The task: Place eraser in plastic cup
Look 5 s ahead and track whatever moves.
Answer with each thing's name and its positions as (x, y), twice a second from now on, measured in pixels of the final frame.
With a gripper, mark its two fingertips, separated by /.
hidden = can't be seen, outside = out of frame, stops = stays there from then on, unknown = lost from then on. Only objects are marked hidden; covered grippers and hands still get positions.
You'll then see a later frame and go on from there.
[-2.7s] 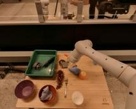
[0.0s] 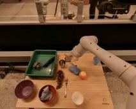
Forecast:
gray rectangular eraser: (71, 59) (70, 59) (68, 59) (70, 58) (76, 56) (81, 54) (86, 52) (90, 51) (94, 51) (96, 53) (98, 54)
robot's right gripper: (71, 58)/(70, 57) (69, 58)/(68, 57) (67, 58)/(67, 57) (71, 57)/(70, 56) (76, 55)/(76, 54) (81, 52)/(81, 51) (86, 50)/(86, 49) (90, 50)/(90, 49) (94, 51)/(94, 50) (96, 52)/(96, 51) (97, 53)/(97, 52)

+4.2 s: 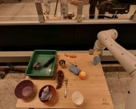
gray rectangular eraser: (96, 52) (97, 53) (98, 54) (98, 54) (99, 55) (99, 56) (99, 56) (99, 57) (99, 58) stops
robot's right gripper: (95, 51)/(95, 50) (97, 52)/(97, 52) (97, 53)/(97, 53) (97, 53)/(97, 53) (98, 54)/(98, 53) (98, 55)/(98, 54) (98, 58)/(98, 51) (98, 61)/(98, 50) (98, 61)/(98, 50) (98, 60)/(98, 50) (98, 60)/(97, 49)

